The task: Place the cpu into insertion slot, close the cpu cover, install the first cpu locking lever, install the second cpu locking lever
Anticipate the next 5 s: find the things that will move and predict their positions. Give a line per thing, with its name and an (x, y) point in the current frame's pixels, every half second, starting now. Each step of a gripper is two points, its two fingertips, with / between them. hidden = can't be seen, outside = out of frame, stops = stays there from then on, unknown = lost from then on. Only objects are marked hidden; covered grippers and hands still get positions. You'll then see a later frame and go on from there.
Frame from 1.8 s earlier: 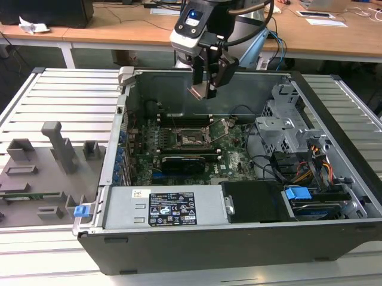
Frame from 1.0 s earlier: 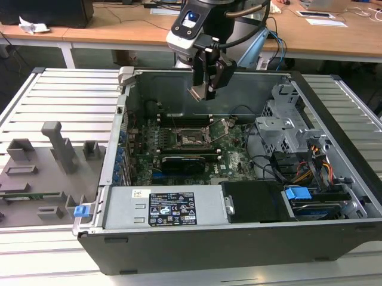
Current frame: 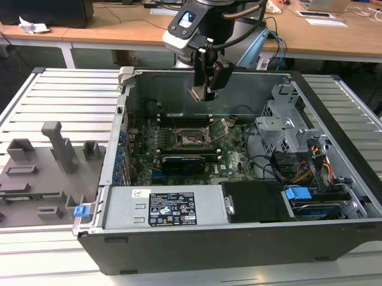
silver CPU chip: (202, 92) (203, 93) (203, 95) (203, 97) (203, 99) (203, 101) (203, 103) (203, 106) (202, 109) (201, 112) (200, 115)
gripper: (208, 101)/(199, 89) (207, 103)/(200, 90) (207, 104)/(201, 91) (207, 107)/(201, 94) (206, 109)/(201, 95) (205, 110)/(202, 97) (205, 113)/(202, 100) (204, 114)/(202, 101) (203, 118)/(201, 105) (203, 121)/(200, 108) (202, 124)/(200, 111)

